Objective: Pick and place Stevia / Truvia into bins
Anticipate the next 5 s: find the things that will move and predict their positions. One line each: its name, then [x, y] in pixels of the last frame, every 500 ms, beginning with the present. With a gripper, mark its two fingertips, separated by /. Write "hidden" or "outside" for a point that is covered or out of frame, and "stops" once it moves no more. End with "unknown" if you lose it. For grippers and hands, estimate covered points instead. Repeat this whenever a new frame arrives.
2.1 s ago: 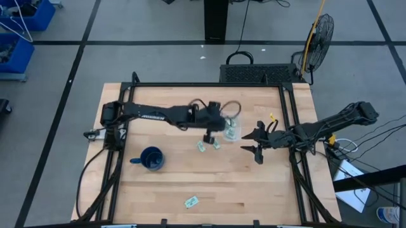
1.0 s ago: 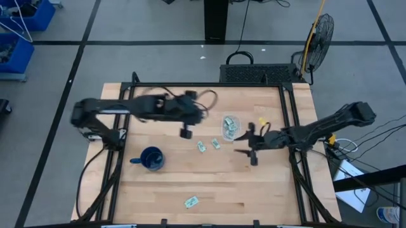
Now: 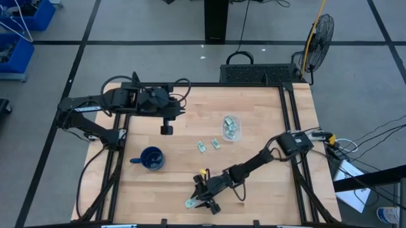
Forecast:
green sweetener packet: [191, 202] [189, 198] [201, 176] [217, 150] [229, 134] [230, 133] hidden [230, 134] stops
robot's left gripper: [185, 109]/[185, 111] [185, 110]/[185, 112] [184, 110]/[184, 112] [184, 110]/[184, 112] [184, 110]/[184, 112] [184, 110]/[184, 112] [184, 110]/[184, 112] [186, 109]/[186, 111] [186, 112]/[186, 114] [185, 116]/[185, 118] [185, 119]/[184, 121]
robot's right gripper: [194, 208]/[191, 200] [192, 200]/[189, 192] [192, 191]/[192, 190] [217, 137]/[217, 137] [228, 128]/[228, 128] [230, 131]/[230, 131] [221, 138]/[221, 134] [210, 152]/[211, 146] [213, 151]/[213, 147] [215, 147]/[215, 144] [216, 146]/[216, 145]

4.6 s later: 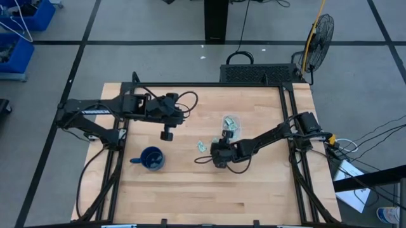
green sweetener packet: [216, 144] [217, 143] [221, 138] [226, 132] [228, 129] [229, 130] hidden hidden [230, 130] stops
green sweetener packet: [201, 146] [201, 146] [201, 146] [201, 146] [201, 146] [201, 146] [201, 146] [201, 146] [214, 142] [227, 134] [231, 132]
robot's left gripper: [185, 117]/[185, 119] [185, 123]/[184, 125] [189, 139]/[188, 141] [195, 141]/[194, 143] [199, 140]/[200, 141] [198, 137]/[199, 142] [198, 137]/[199, 143] [199, 138]/[200, 143] [209, 140]/[209, 141] [229, 126]/[229, 126] [230, 125]/[231, 128]
robot's right gripper: [215, 147]/[216, 144] [216, 146]/[216, 146] [214, 147]/[214, 147] [231, 130]/[231, 130] [227, 128]/[229, 126] [223, 134]/[225, 130] [220, 135]/[222, 132] [220, 136]/[221, 133] [224, 149]/[224, 145] [244, 130]/[246, 126] [244, 128]/[246, 125]

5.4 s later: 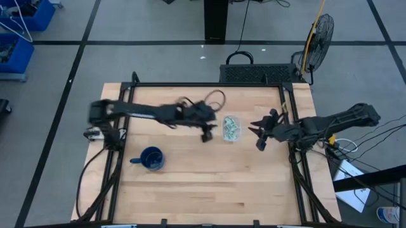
robot's left gripper: [216, 120]/[217, 125] [164, 109]/[165, 115] [160, 121]/[161, 127] [150, 119]/[151, 125] [157, 123]/[157, 129] stops
robot's right gripper: [249, 127]/[251, 123] [255, 126]/[256, 122] [255, 129]/[256, 125] [260, 127]/[262, 124] [262, 128]/[263, 124] [261, 131]/[261, 127] [261, 137]/[260, 133] [255, 142]/[255, 138] stops

